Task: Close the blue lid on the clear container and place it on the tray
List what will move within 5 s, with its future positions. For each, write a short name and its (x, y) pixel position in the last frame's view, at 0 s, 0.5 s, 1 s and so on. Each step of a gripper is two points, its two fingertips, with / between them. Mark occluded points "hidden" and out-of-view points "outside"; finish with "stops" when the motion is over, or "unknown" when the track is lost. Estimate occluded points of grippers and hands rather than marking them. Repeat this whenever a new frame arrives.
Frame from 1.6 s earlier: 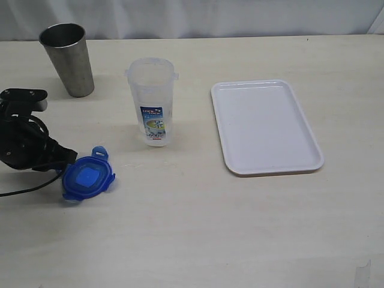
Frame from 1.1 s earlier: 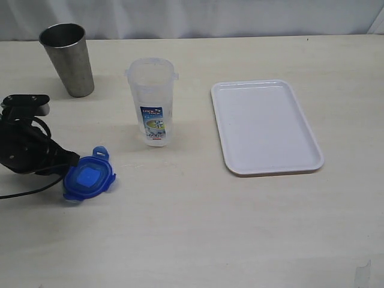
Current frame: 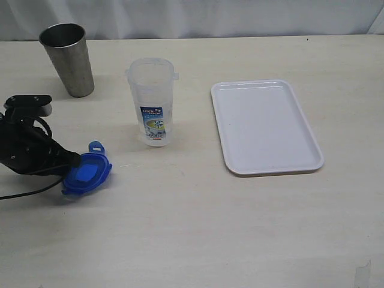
blue snap lid: (86, 172) (80, 133) (74, 95) (104, 36) (120, 9) (145, 7) (152, 7) (153, 12) (151, 19) (150, 26) (152, 30)
left gripper: (81, 158)/(76, 167) (73, 126)/(69, 134) (64, 93)/(61, 100) (85, 25)/(82, 32) (103, 6)/(101, 13) (136, 8)/(136, 15) (144, 11)/(144, 18) (147, 17)/(147, 24) (146, 25)/(147, 32) (146, 32)/(147, 39) (148, 36)/(148, 44)

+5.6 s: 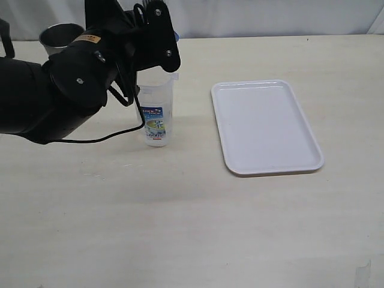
blue snap lid: (150, 30) (154, 32) (154, 31) (153, 29) (151, 31) (150, 35) (148, 40) (150, 45) (155, 51) (155, 53) (153, 62)
left gripper: (146, 35)/(146, 43) (149, 38)/(150, 46) (149, 37)/(150, 45) (149, 37)/(150, 44) (148, 38)/(149, 45) (147, 43)/(148, 50) (146, 48)/(146, 56) (147, 54)/(148, 61) (152, 60)/(153, 67) (152, 62)/(153, 69) (150, 72)/(151, 79)

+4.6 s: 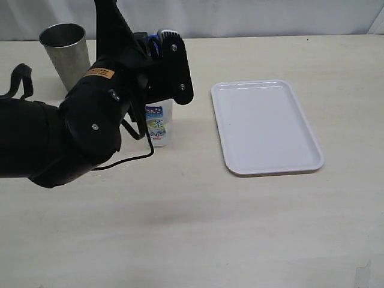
blue snap lid: (155, 55) (152, 64) (153, 67) (153, 64) (153, 62) (153, 61) (154, 62) (154, 62) stops
left gripper: (152, 64)/(153, 71) (150, 74)/(151, 81) (151, 77)/(151, 85) (151, 76)/(151, 84) (151, 76)/(151, 83) (151, 75)/(151, 82) (152, 76)/(152, 83) stops

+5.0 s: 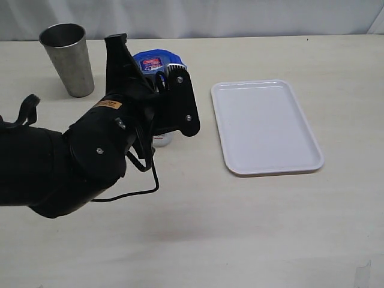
left gripper: (152, 79)/(153, 86) (154, 79)/(154, 87) (152, 78)/(153, 86) (151, 77)/(151, 84) (152, 78)/(153, 85) (147, 74)/(152, 87) (139, 65)/(153, 93) (123, 58)/(140, 93) (97, 58)/(107, 80) (72, 57)/(73, 66) (72, 57)/(70, 63)

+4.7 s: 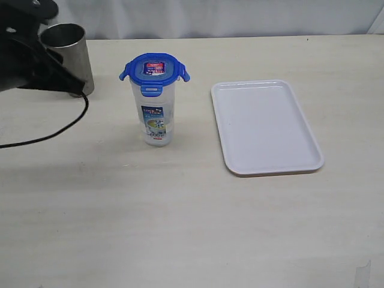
left gripper: (62, 56)/(60, 61) (79, 58)/(77, 64) (95, 60)/(94, 67) (109, 61)/(107, 70) (112, 68)/(111, 76) (116, 74)/(115, 83) (116, 75)/(115, 84) (118, 78)/(116, 87) (120, 80)/(119, 89) stops
right gripper: outside outside outside outside outside (235, 35)/(232, 44) (210, 50)/(207, 59) (195, 57)/(193, 65) (192, 54)/(190, 63) (193, 53)/(191, 61) (188, 58)/(187, 67)

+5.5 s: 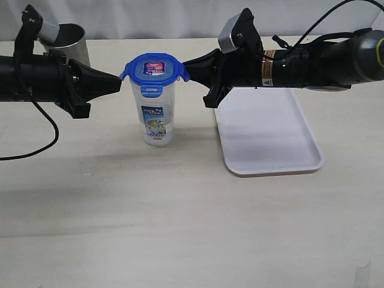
left gripper: (121, 80)/(120, 89) (119, 83)/(117, 91) (116, 85)/(114, 94) (99, 83)/(100, 94) (62, 71)/(73, 90) (24, 60)/(45, 86) (79, 87)/(102, 120) (120, 101)/(145, 138) (139, 95)/(166, 131) (152, 92)/(179, 128) (153, 89)/(180, 122)
right gripper: (183, 63)/(184, 72) (187, 61)/(187, 70) (192, 60)/(191, 68) (196, 59)/(195, 67) (198, 58)/(196, 66) stops

